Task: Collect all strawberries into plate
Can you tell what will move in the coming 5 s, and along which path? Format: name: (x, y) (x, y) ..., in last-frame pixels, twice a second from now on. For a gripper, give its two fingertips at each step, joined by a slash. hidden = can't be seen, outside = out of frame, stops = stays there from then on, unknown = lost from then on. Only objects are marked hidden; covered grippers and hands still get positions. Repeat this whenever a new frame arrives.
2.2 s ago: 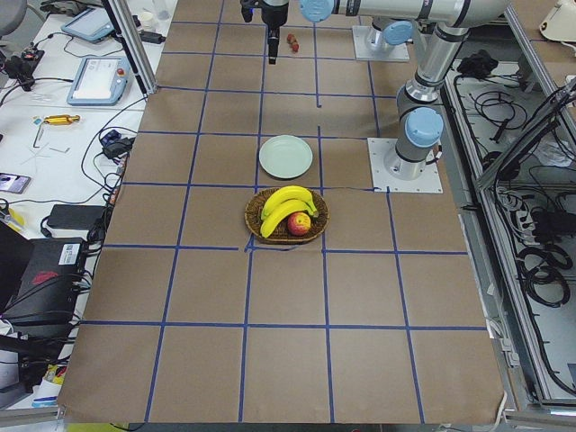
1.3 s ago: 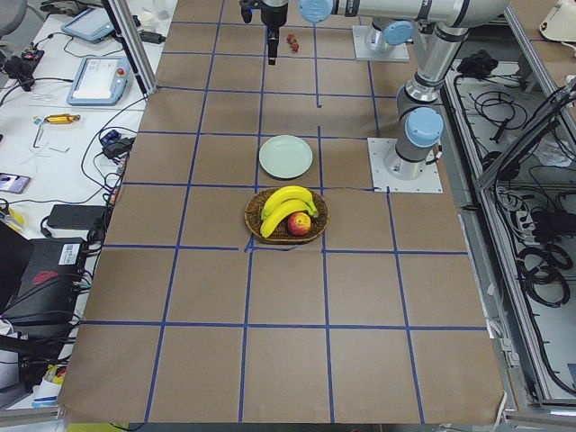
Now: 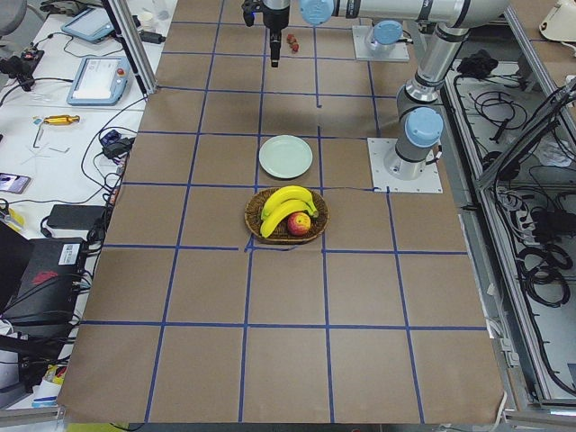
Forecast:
red strawberry: (291, 38) (291, 38) (291, 38) (291, 38) (291, 38) (291, 38) hidden hidden hidden hidden (292, 99)
robot's right gripper: (271, 6)/outside (276, 20)/(285, 11) (281, 30)/(295, 24) (281, 36)/(297, 32) (283, 40)/(299, 37) (286, 41)/(294, 40) (277, 30)/(284, 29) (272, 42)/(277, 39) (287, 81)/(289, 76) (292, 102)/(292, 97) (289, 98)/(291, 88)

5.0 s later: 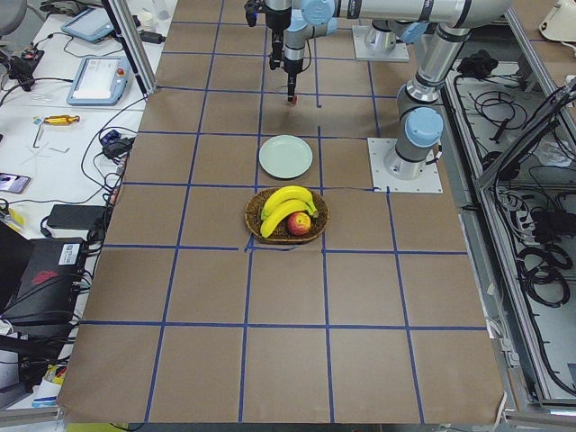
red strawberry: hidden (293, 41) (293, 41) (293, 41) (293, 41) (293, 41) (293, 41) (292, 40) (290, 39) (287, 56) (284, 76)
robot's right gripper: (289, 98)/(291, 88) (281, 68)/(284, 55) (285, 43)/(286, 31) (289, 40)/(293, 28) (284, 40)/(299, 33) (283, 42)/(299, 38) (283, 45)/(298, 41) (285, 46)/(298, 42) (288, 44)/(294, 42) (277, 38)/(283, 36) (277, 62)/(280, 58)

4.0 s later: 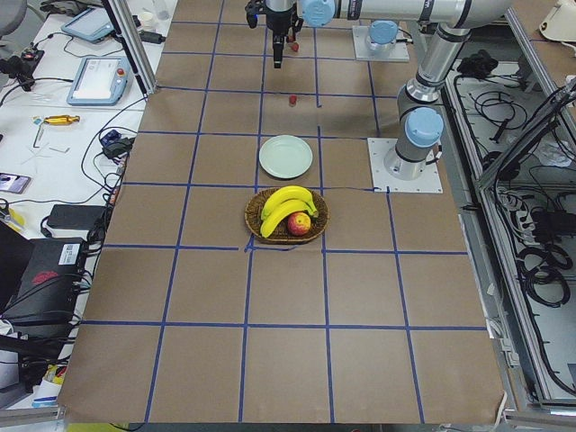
red strawberry: (290, 39) (287, 58) (283, 77) (280, 96) (282, 101) (284, 105) (286, 109) stops
robot's right gripper: (288, 43)/(294, 42) (276, 38)/(281, 36) (278, 66)/(281, 62) (279, 99)/(281, 95) (283, 108)/(284, 104) (279, 103)/(283, 93) (271, 63)/(279, 50) (283, 46)/(294, 34) (287, 50)/(299, 39) (290, 52)/(301, 41) (291, 52)/(300, 44)

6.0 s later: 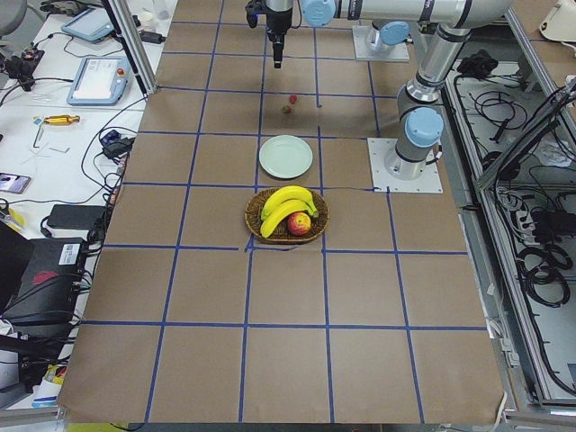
robot's right gripper: (276, 50)/(280, 48) (281, 81)/(283, 79) (295, 106)/(297, 104) (301, 115)/(303, 112) (300, 115)/(304, 108) (288, 94)/(293, 84) (286, 44)/(288, 31) (283, 4)/outside outside outside outside

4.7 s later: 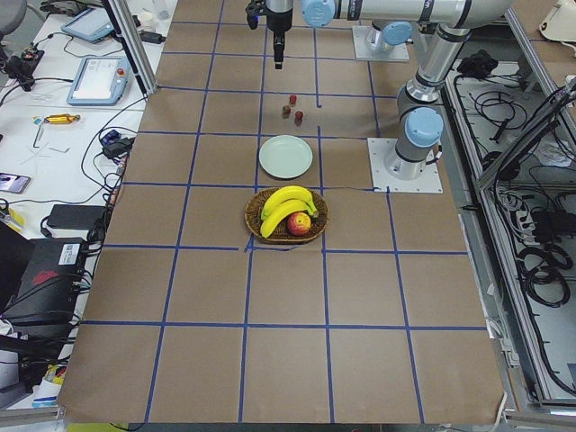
red strawberry: (299, 115) (299, 115) (299, 115) (299, 115) (299, 115) (299, 115) (299, 115) (298, 115) (298, 117) (298, 128) (298, 140)
robot's left gripper: (279, 70)/(279, 52) (279, 70)/(279, 52) (279, 70)/(279, 53) (279, 84)/(279, 67) (281, 105)/(281, 89) (293, 116)/(294, 102) (297, 122)/(298, 109) (298, 123)/(299, 113) (296, 119)/(297, 113) (291, 134)/(292, 128) (293, 150)/(295, 143)

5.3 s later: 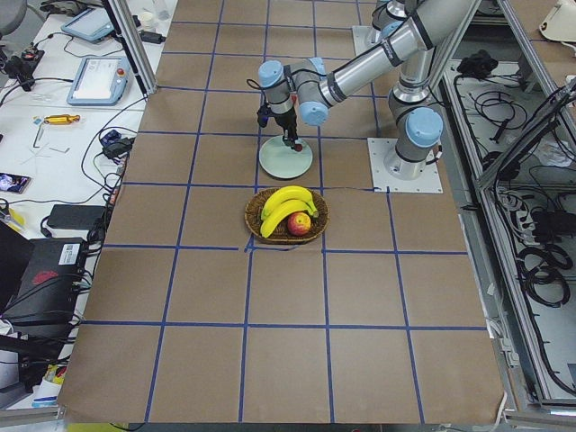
red strawberry: hidden (286, 110) (286, 110) (286, 110) (286, 110) (284, 121) (281, 134) (283, 141) (284, 145) stops
robot's left gripper: (295, 149)/(296, 141) (285, 128)/(286, 113) (285, 115)/(282, 101) (287, 117)/(284, 105) (288, 116)/(287, 111) (282, 120)/(281, 115) (284, 141)/(284, 136) (289, 147)/(289, 137) (284, 121)/(282, 106) (287, 102)/(284, 87) (292, 104)/(288, 92)

